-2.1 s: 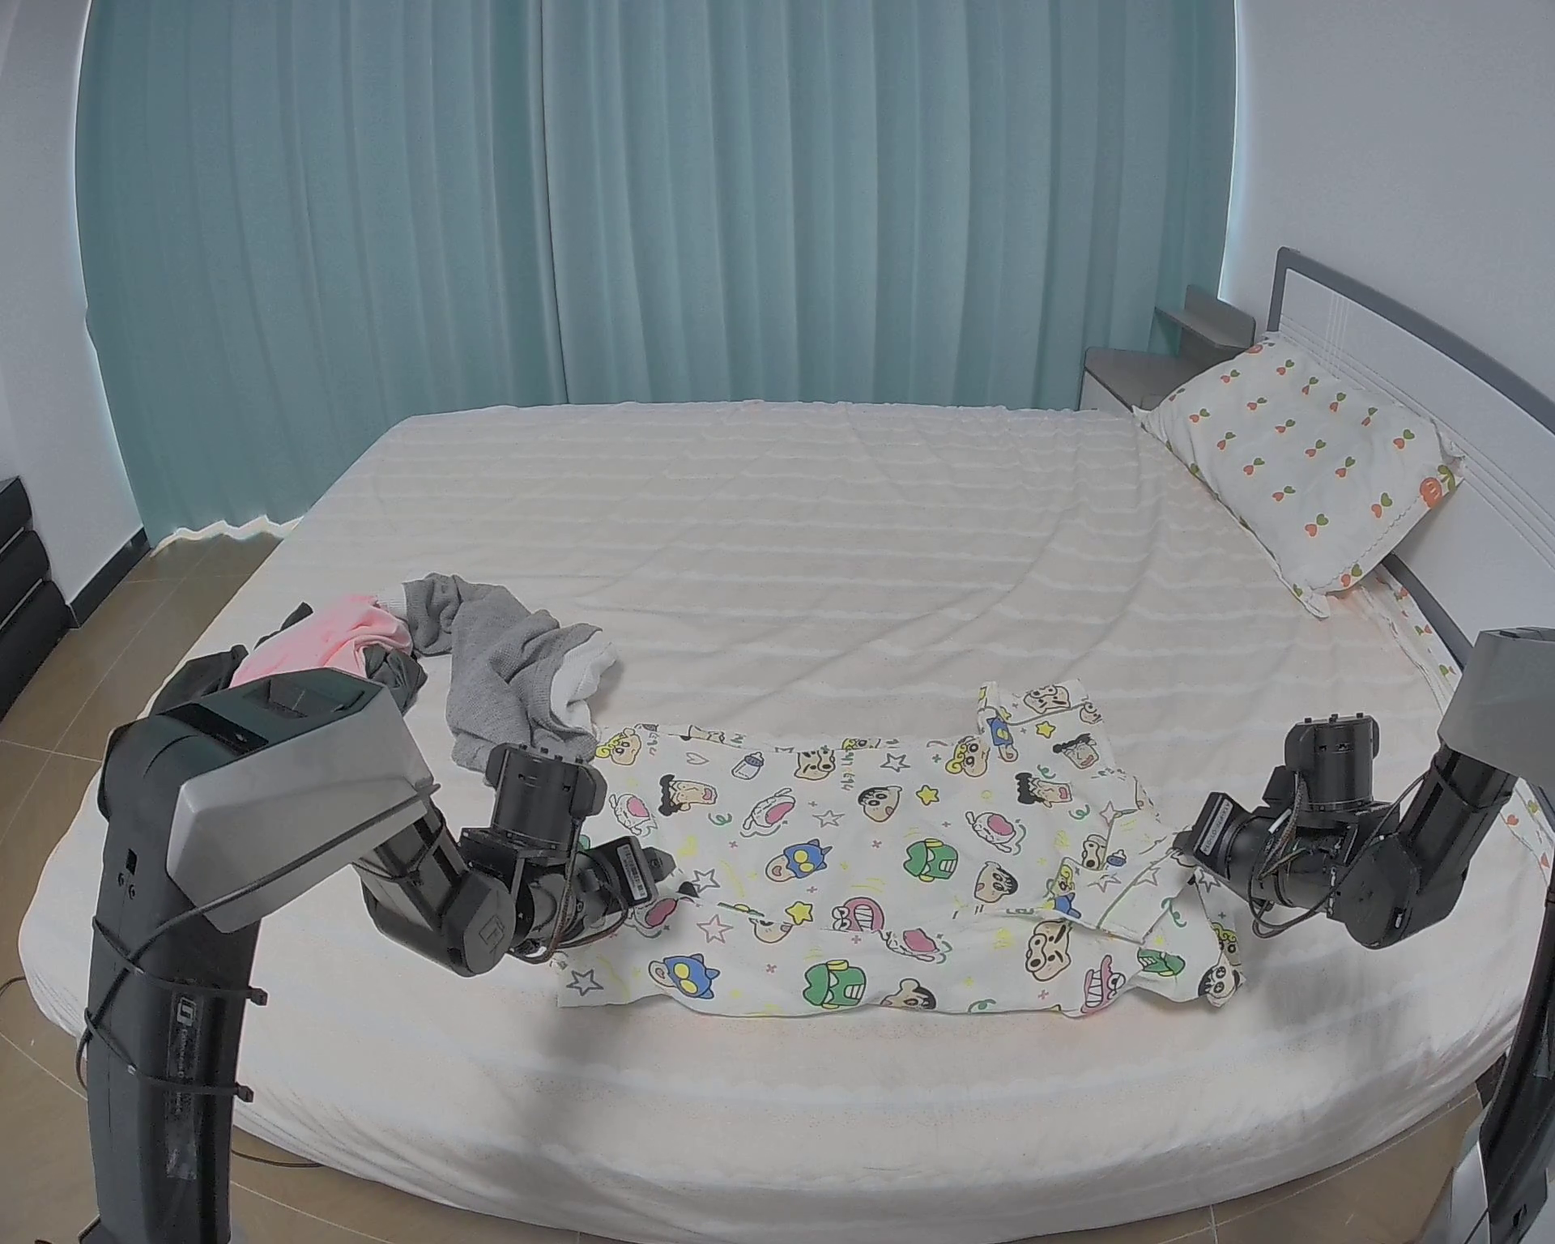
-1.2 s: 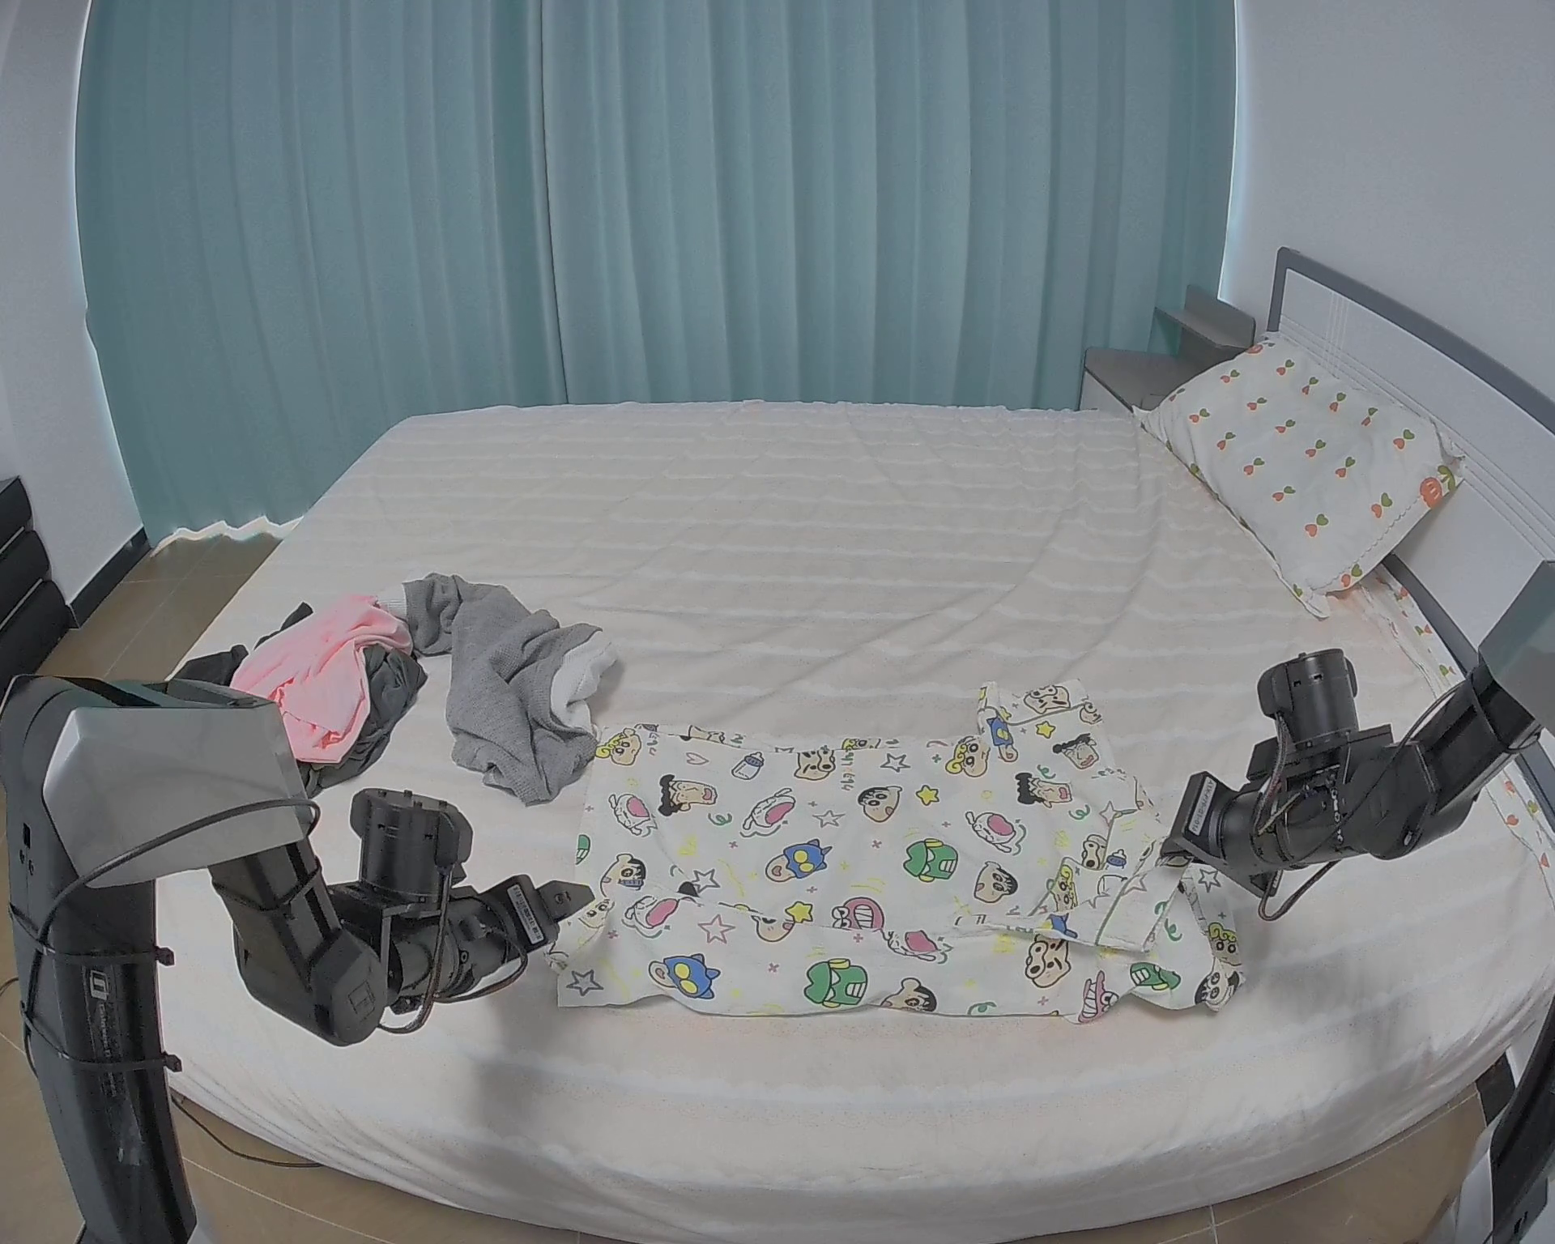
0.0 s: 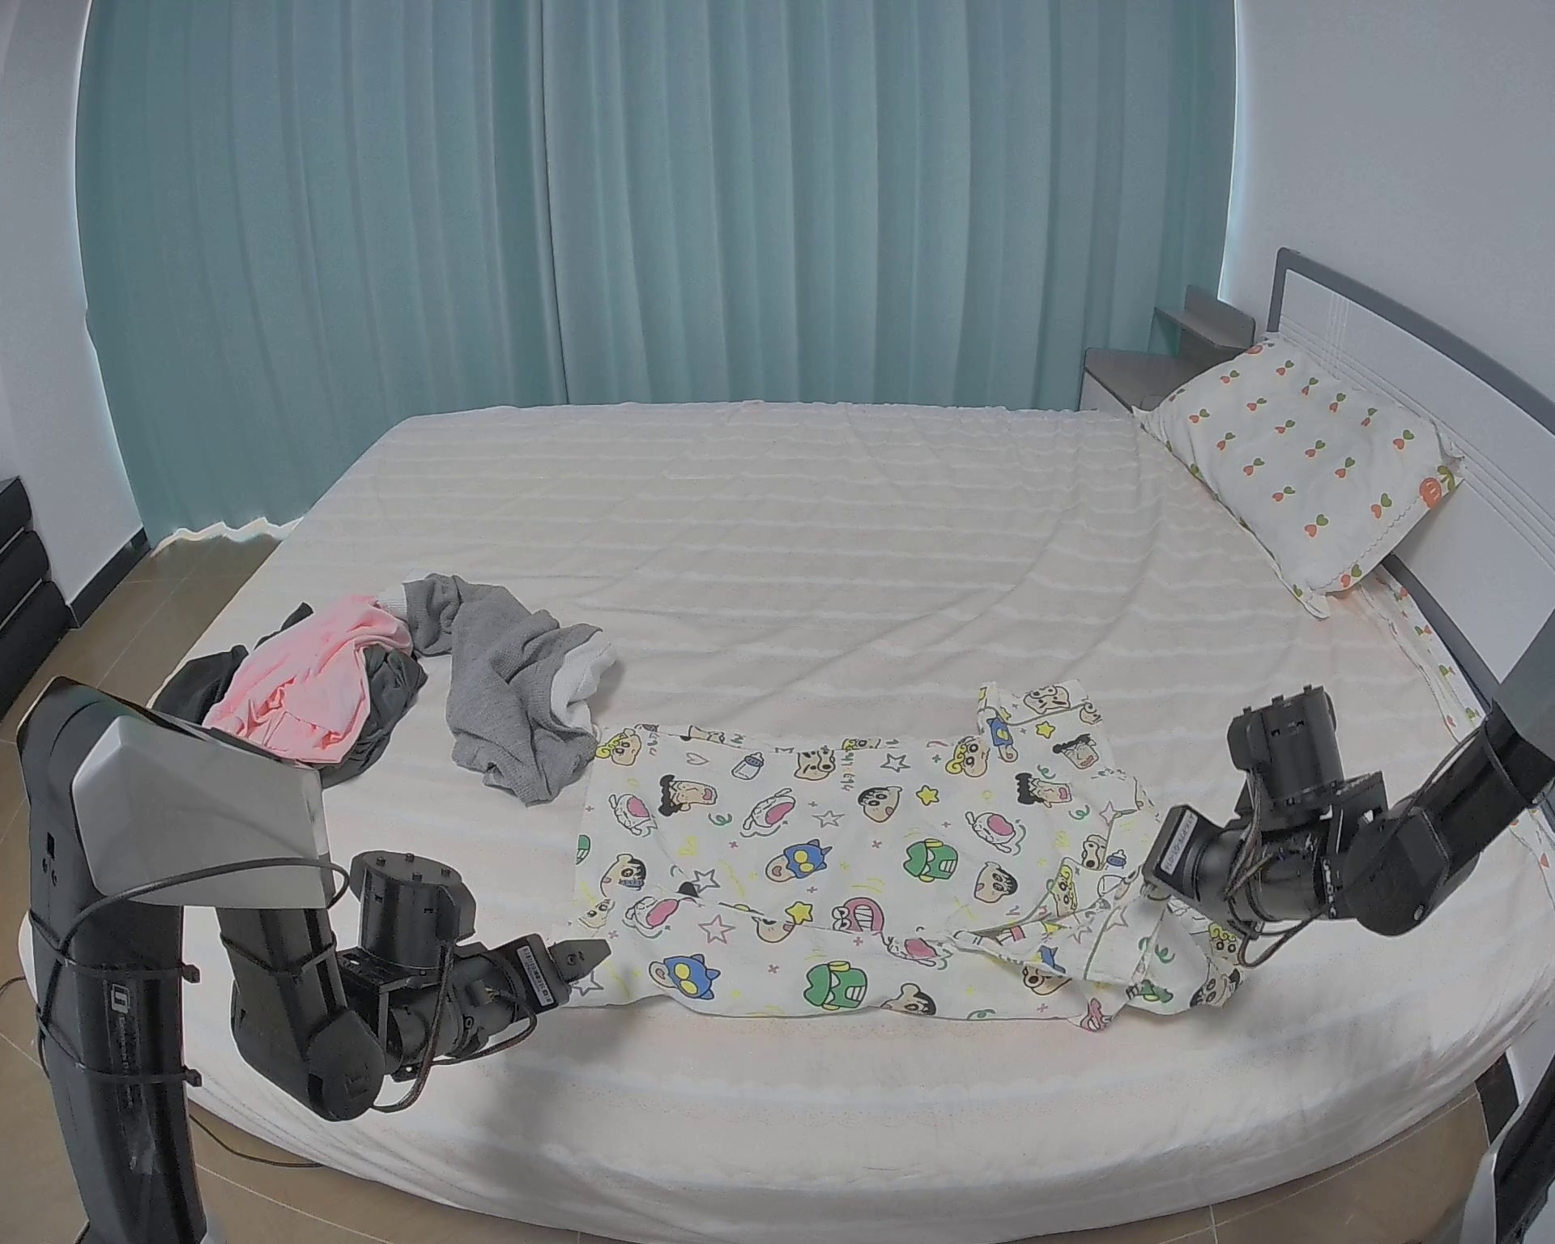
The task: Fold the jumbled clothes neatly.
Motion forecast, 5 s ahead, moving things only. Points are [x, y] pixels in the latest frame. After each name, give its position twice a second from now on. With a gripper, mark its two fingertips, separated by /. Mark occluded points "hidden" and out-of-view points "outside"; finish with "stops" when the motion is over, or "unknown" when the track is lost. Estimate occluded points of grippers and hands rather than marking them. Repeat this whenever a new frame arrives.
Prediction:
white cartoon-print shirt: [897, 872] [894, 870] [894, 871] [894, 872] [898, 895] [904, 950] stops
robot's left gripper: [511, 983]/[601, 947] [555, 981]/[642, 945] [602, 992]/[703, 970] [620, 937]/[728, 923] [617, 929]/[727, 921] [577, 993]/[691, 1007] [556, 994]/[670, 1020] [555, 1001]/[667, 1032] stops
robot's right gripper: [1152, 865]/[1156, 867] [1182, 843]/[1186, 846] [1186, 853]/[1190, 856] [1183, 863]/[1187, 865] [1189, 855]/[1193, 857] [1194, 918]/[1198, 920] [1198, 930]/[1202, 932] [1182, 936]/[1221, 952] [1141, 943]/[1224, 1004] [1114, 958]/[1186, 1025] [1112, 983]/[1181, 1051]

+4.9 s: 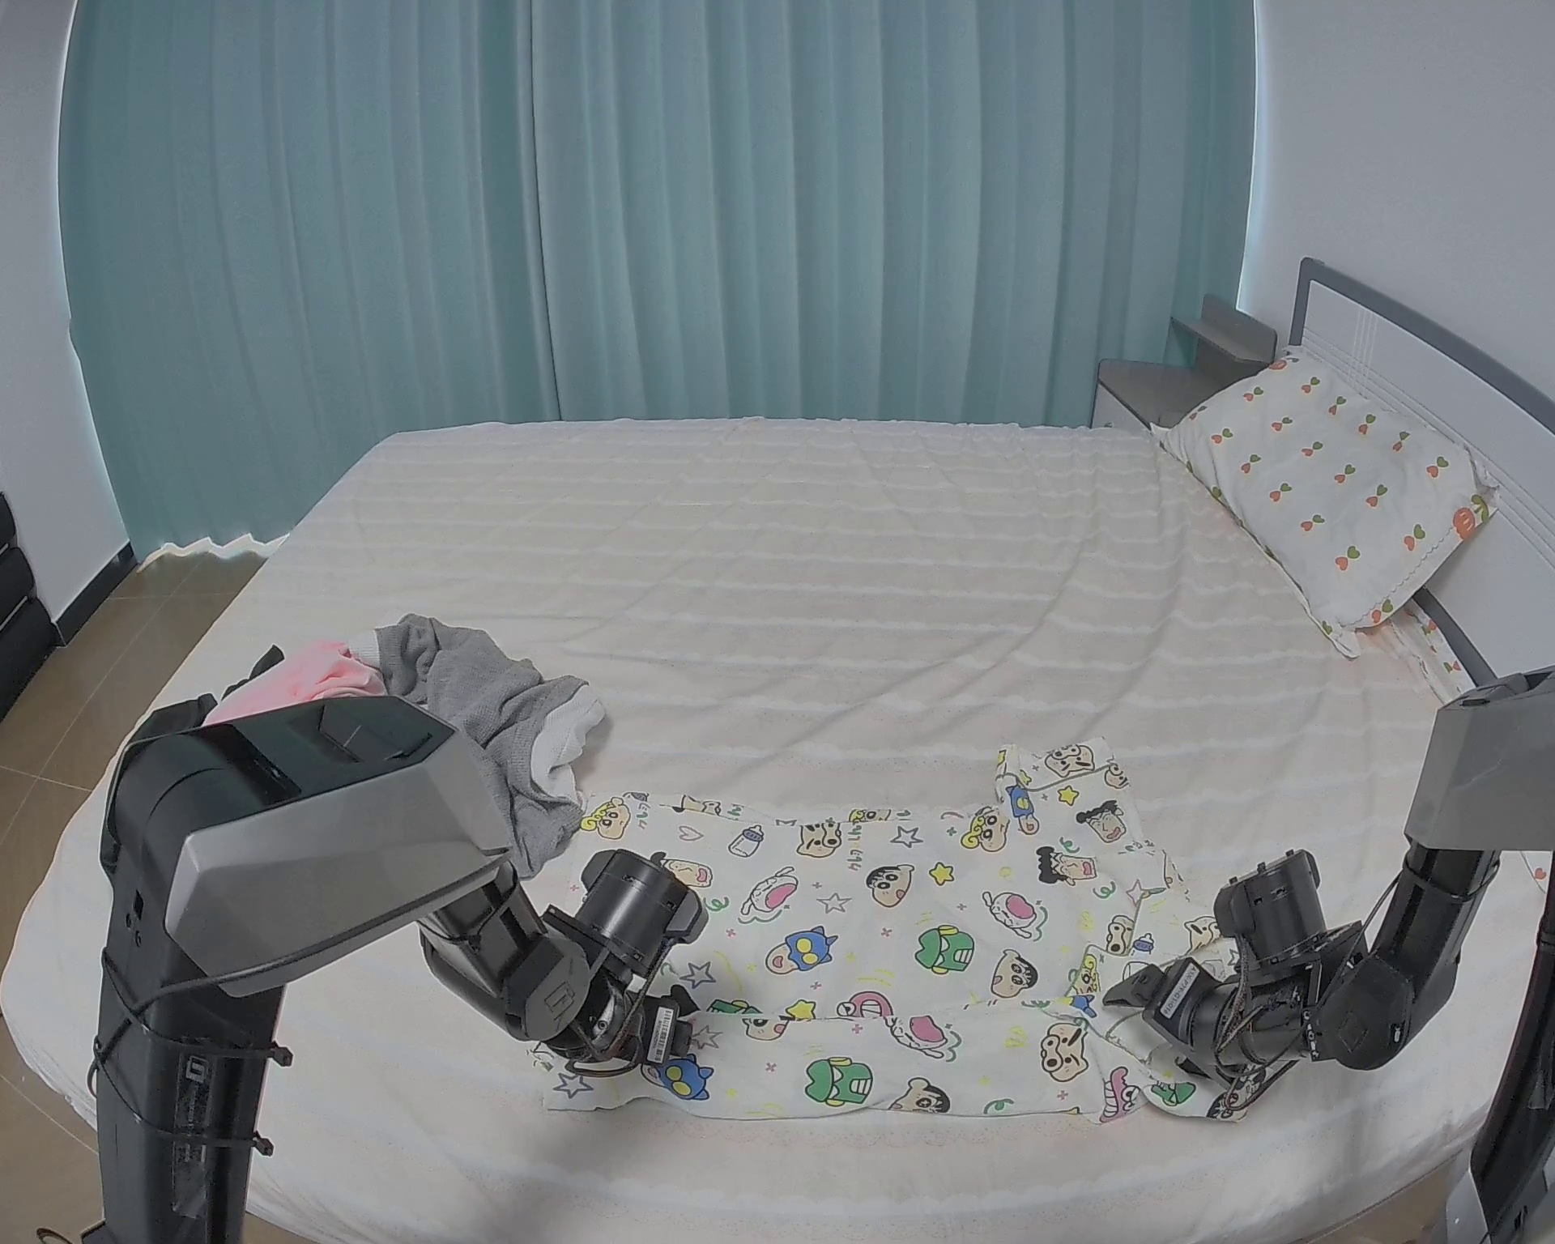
robot's right gripper: [1112, 997]/[1185, 1060] [1110, 977]/[1167, 1042] [1148, 1002]/[1150, 1005] [1169, 987]/[1173, 990] [1179, 993]/[1183, 996] [1112, 1074]/[1116, 1076] [1064, 1062]/[1166, 1111] [1156, 1022]/[1242, 1051] [1160, 1022]/[1232, 1038] [1147, 1040]/[1216, 1051] [1189, 1045]/[1192, 1046]

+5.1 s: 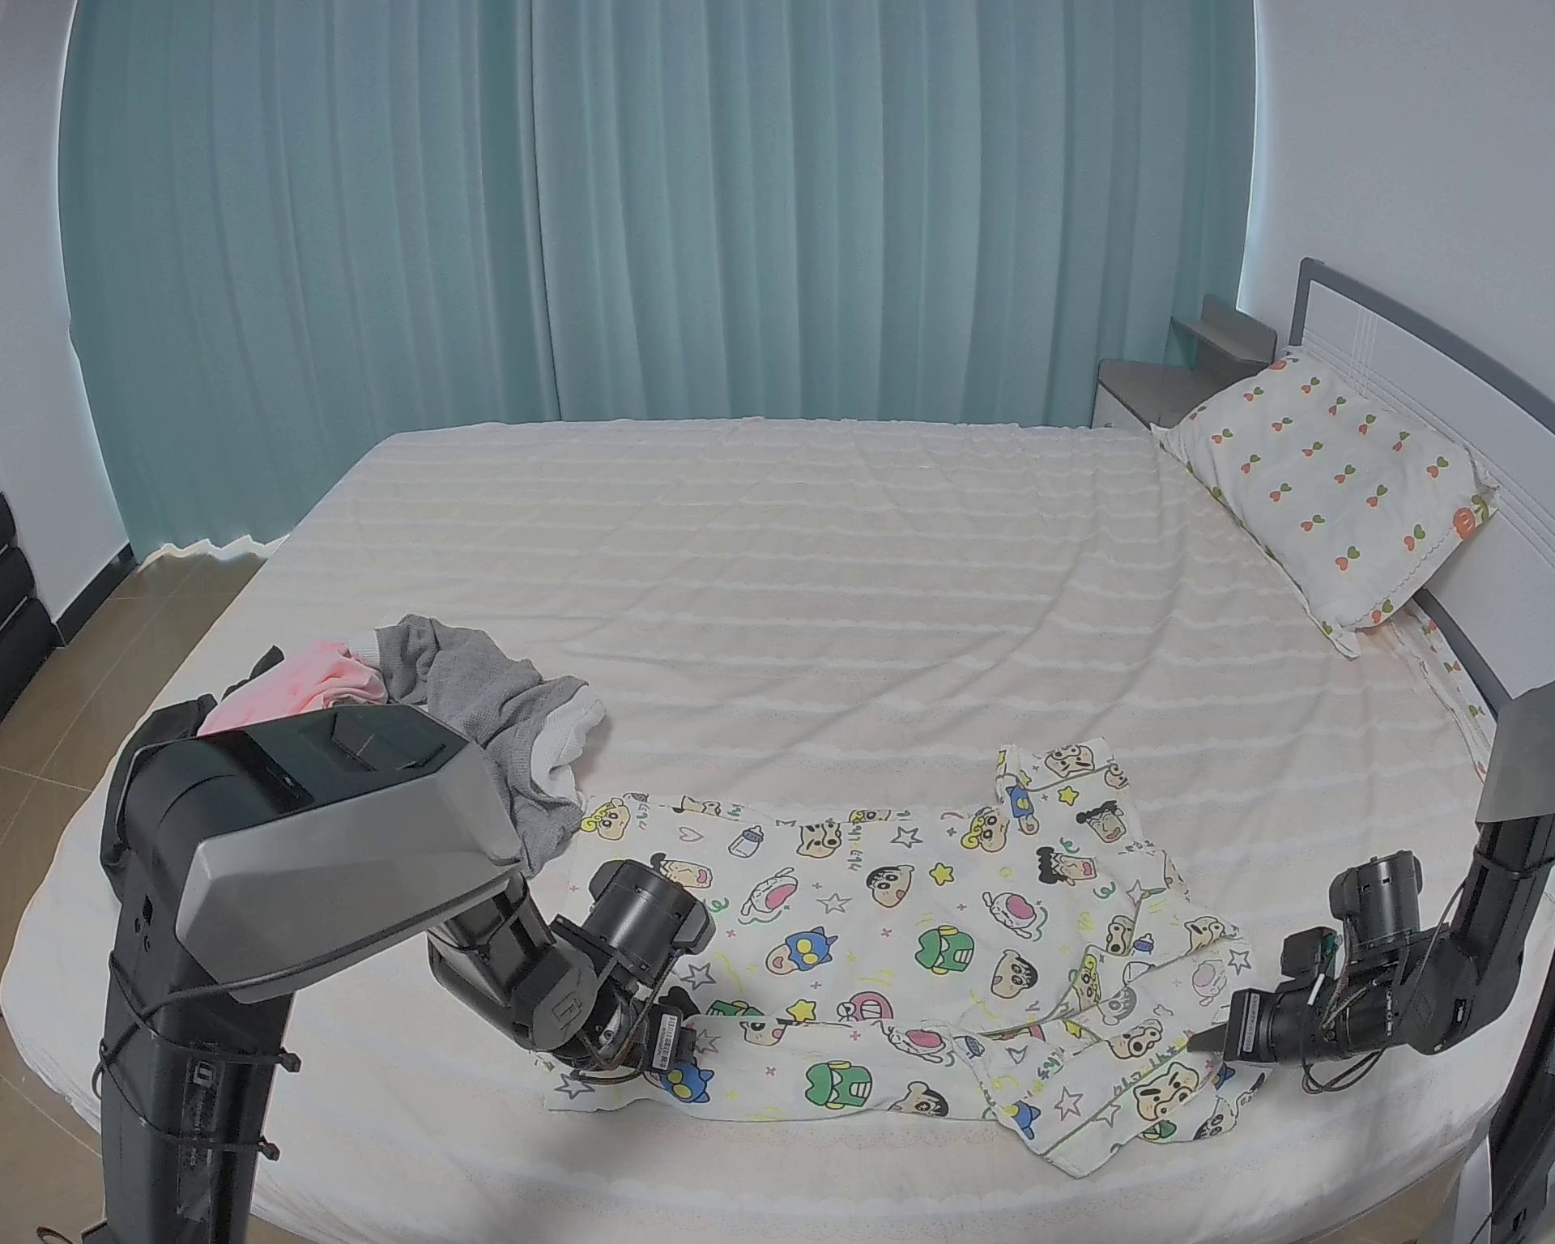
robot's left gripper: [559, 1018]/[673, 1045] [559, 1018]/[673, 1045] [560, 1019]/[673, 1046] [560, 1019]/[674, 1046] [561, 1020]/[675, 1046] [561, 1021]/[675, 1047] [561, 1021]/[675, 1046] [561, 1021]/[675, 1046] [562, 1021]/[676, 1044] [571, 998]/[687, 999] [580, 946]/[693, 915]
robot's right gripper: [1194, 1039]/[1198, 1040] [1197, 1095]/[1200, 1095] [1166, 1064]/[1245, 1081] [1159, 1022]/[1229, 1016] [1107, 1064]/[1169, 1046] [1145, 1062]/[1148, 1061] [1183, 1035]/[1185, 1035] [1209, 965]/[1211, 966] [1211, 952]/[1213, 953] [1191, 964]/[1250, 985] [1215, 927]/[1271, 962]

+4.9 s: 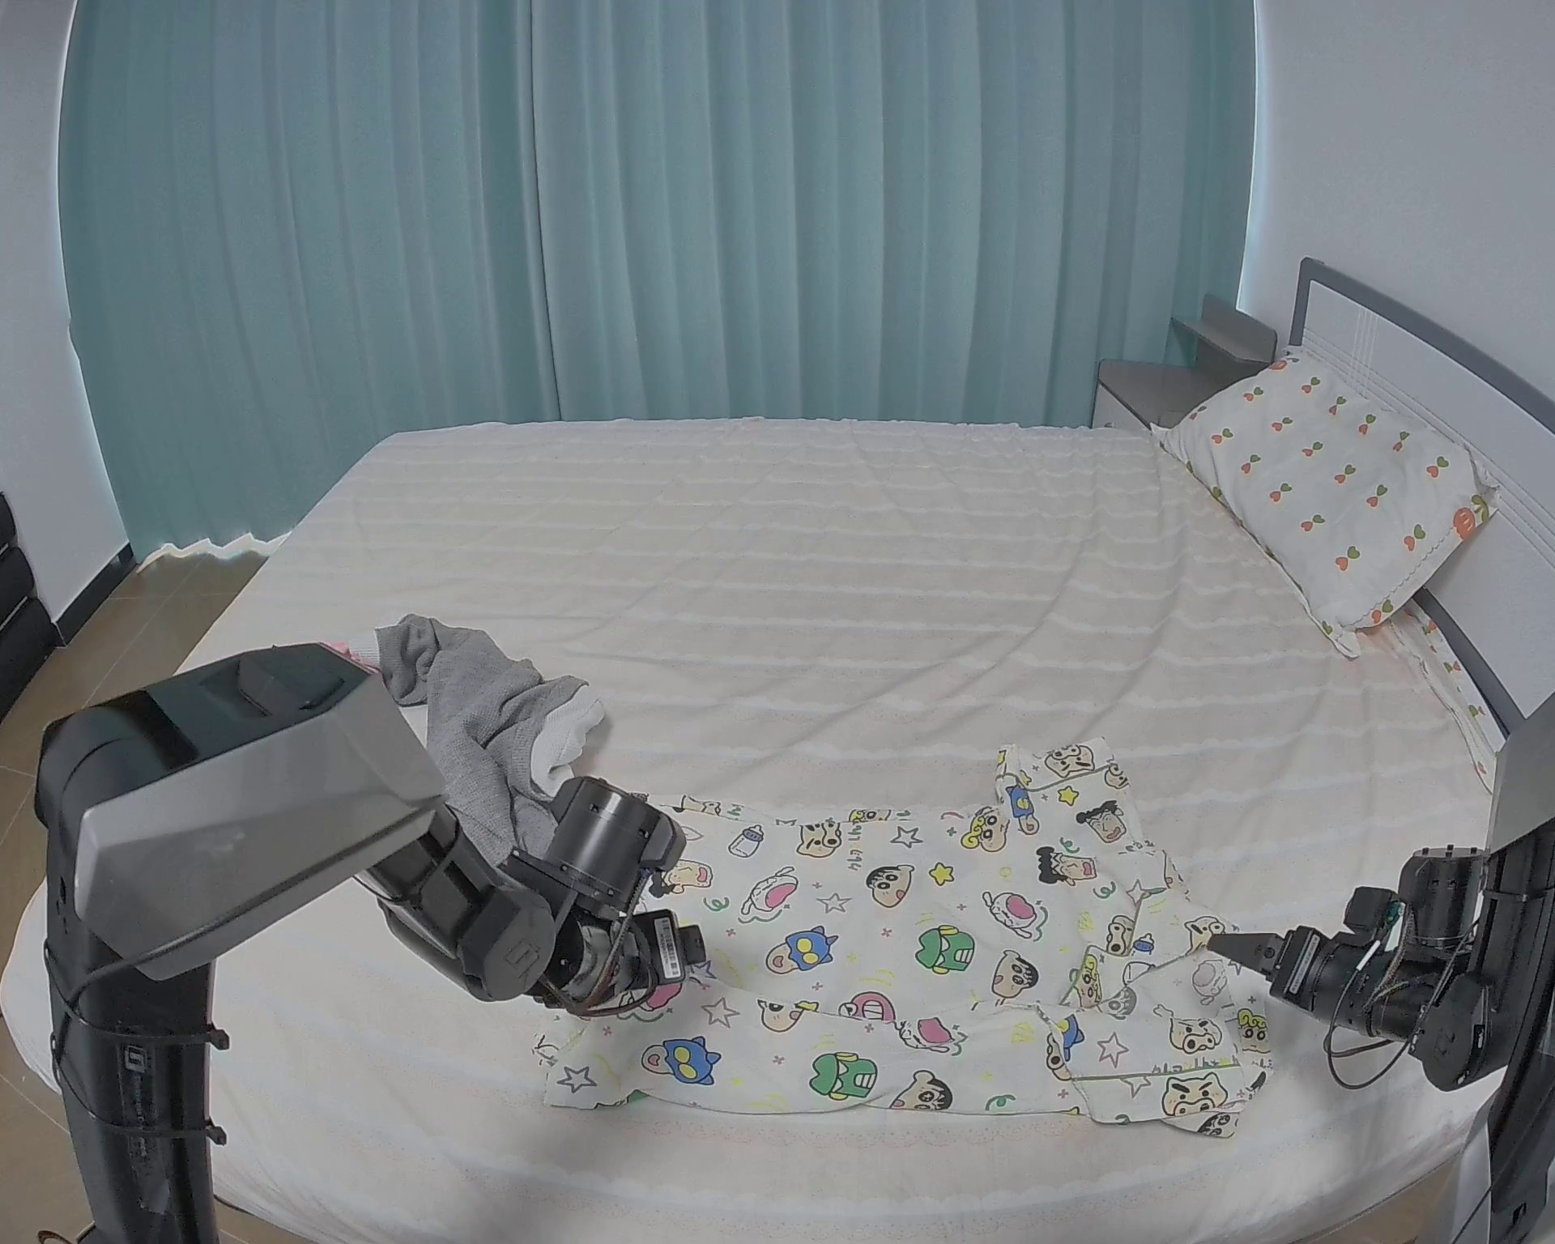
robot's left gripper: [579, 962]/[693, 939] [566, 866]/[670, 825] [563, 821]/[659, 808] [584, 850]/[677, 839] [565, 847]/[657, 837] [584, 839]/[675, 826] [640, 837]/[654, 835] [630, 813]/[633, 812] stops
robot's right gripper: [1215, 936]/[1271, 971] [1180, 880]/[1239, 910] [1162, 874]/[1223, 903] [1158, 895]/[1220, 923] [1153, 900]/[1215, 926] [1149, 904]/[1211, 930] [1143, 882]/[1206, 909] [1125, 774]/[1191, 806] [1106, 759]/[1173, 789] [1073, 787]/[1140, 818] [1070, 795]/[1085, 804]

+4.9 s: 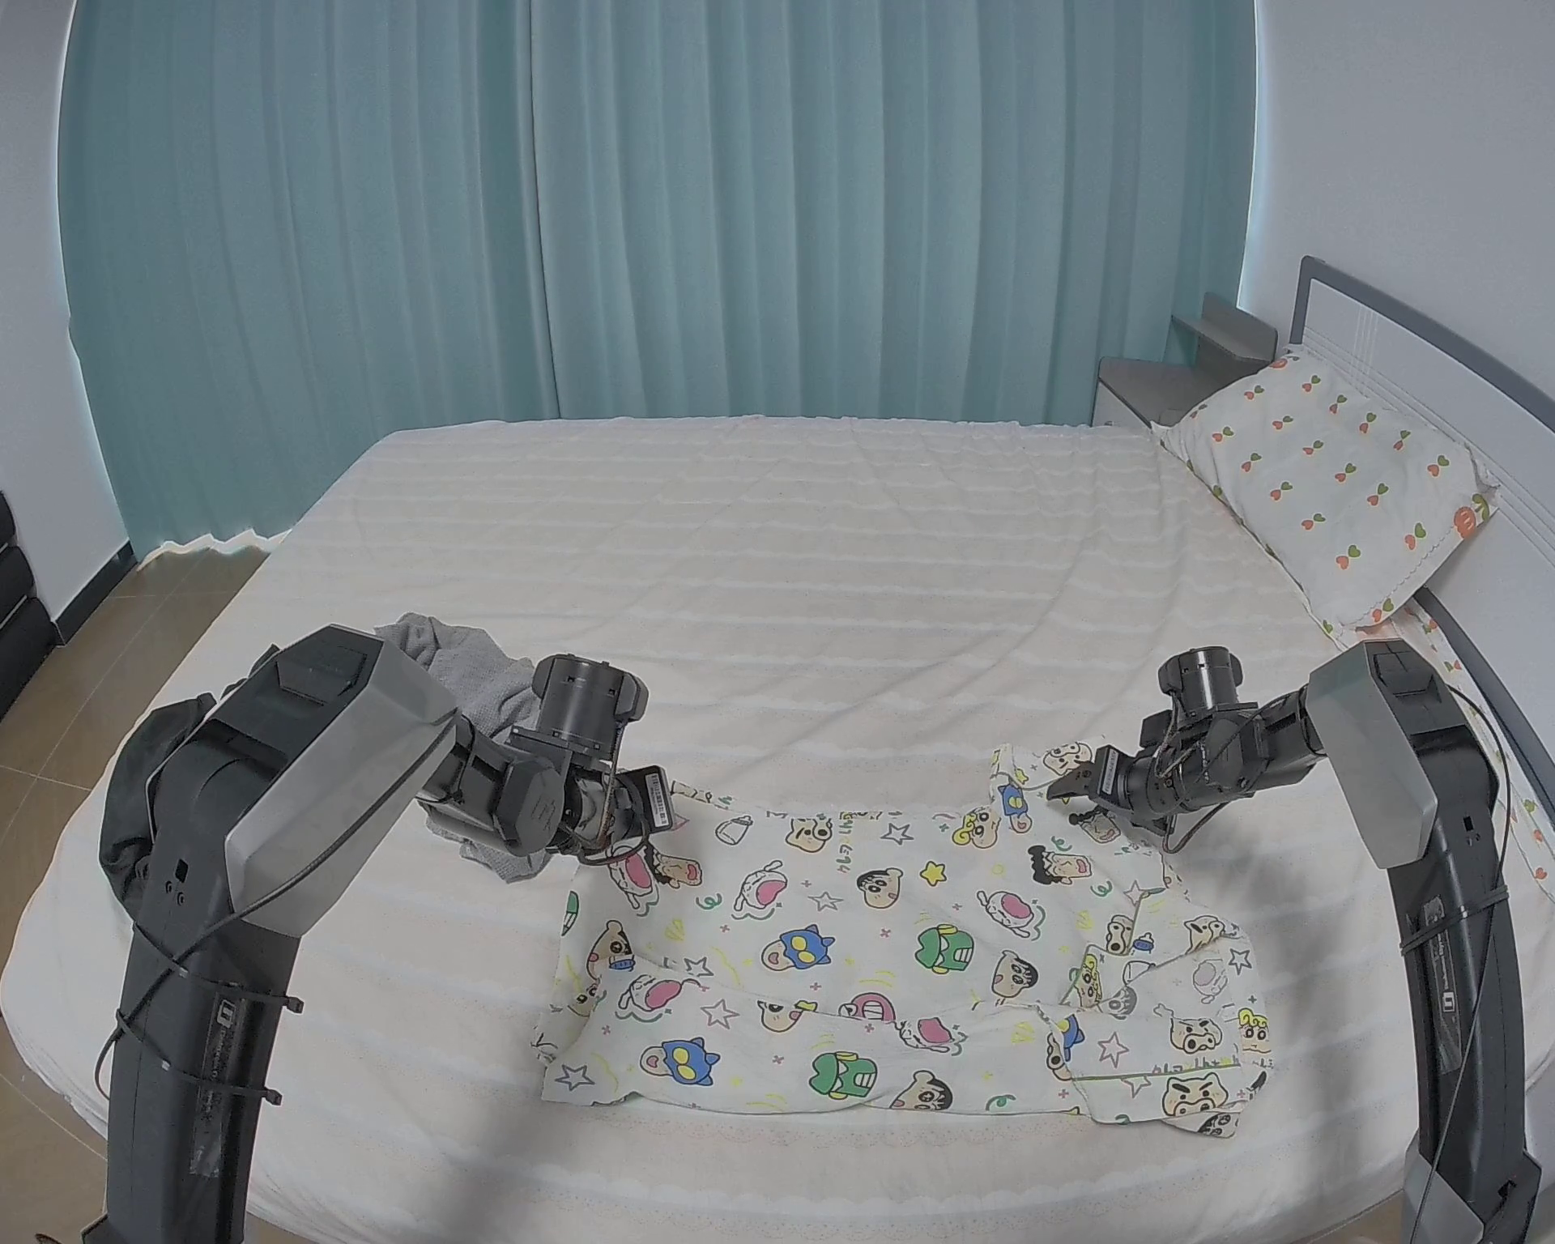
white cartoon-print shirt: [904, 955] [903, 953] [902, 950] [901, 950] [901, 951] [901, 952] [900, 950] [899, 950] [900, 975] [906, 1002] [910, 1016]
robot's left gripper: [630, 814]/[634, 814] [622, 808]/[626, 807] [619, 782]/[624, 781] [620, 785]/[624, 785] [618, 795]/[622, 794] [616, 801]/[620, 800] [611, 787]/[615, 786] [603, 804]/[607, 804] [593, 843]/[597, 843] [588, 918]/[592, 918] [583, 976]/[587, 977]
robot's right gripper: [1057, 793]/[1097, 814] [1093, 789]/[1097, 791] [1120, 764]/[1123, 767] [1082, 761]/[1136, 807] [1043, 793]/[1074, 813] [1073, 803]/[1075, 805] [1094, 785]/[1096, 787] [1109, 774]/[1111, 777] [1120, 842]/[1122, 844] [1131, 909]/[1133, 909] [1150, 957]/[1152, 957]

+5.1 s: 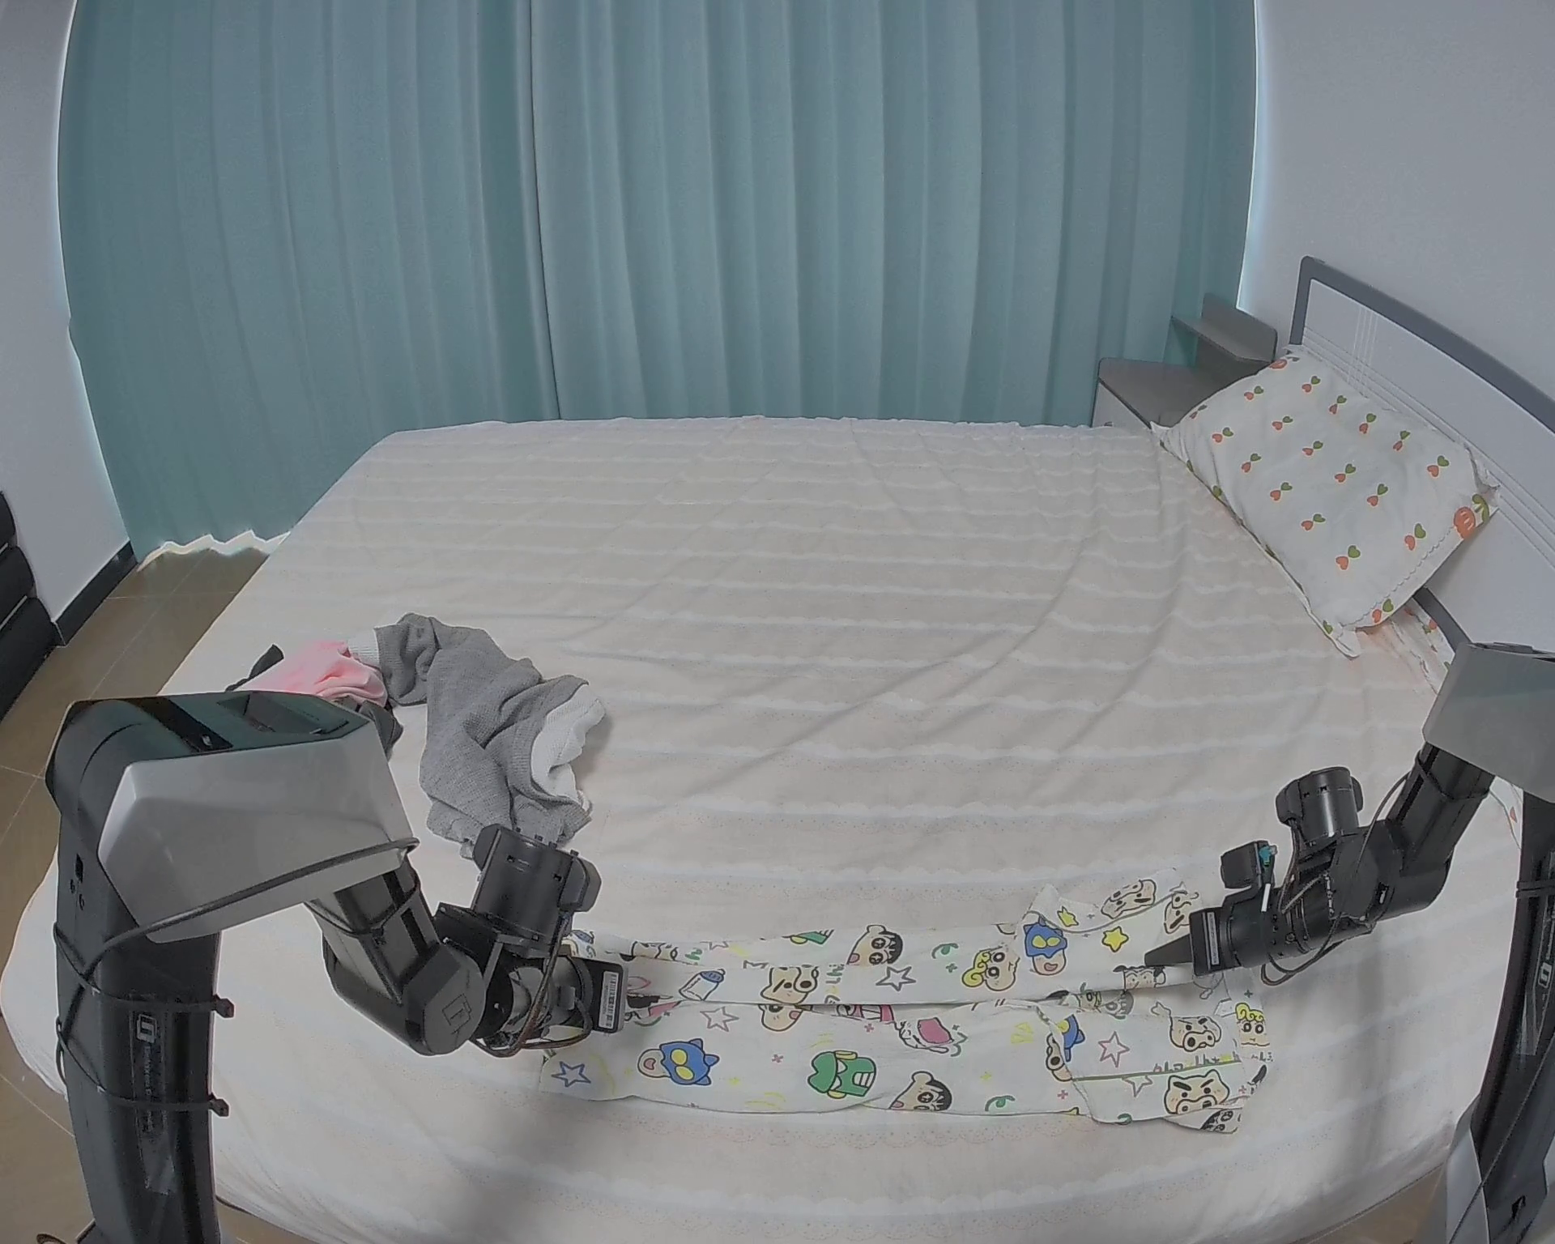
white cartoon-print shirt: [911, 1018] [911, 1018] [911, 1018] [911, 1018] [911, 1018] [911, 1018] [911, 1018] [906, 1013] [899, 1003] [894, 999] [887, 991]
robot's left gripper: [585, 983]/[589, 983] [573, 991]/[604, 997] [527, 986]/[637, 1007] [475, 953]/[583, 956] [512, 954]/[604, 905] [540, 959]/[630, 904] [558, 941]/[567, 936] [594, 861]/[598, 858] [621, 836]/[625, 835] [629, 805]/[633, 804] [613, 788]/[617, 788]
robot's right gripper: [1149, 959]/[1152, 959] [1160, 976]/[1163, 975] [1140, 994]/[1209, 975] [1177, 991]/[1247, 972] [1171, 955]/[1238, 960] [1148, 932]/[1211, 948] [1142, 958]/[1205, 973] [1137, 963]/[1200, 978] stops

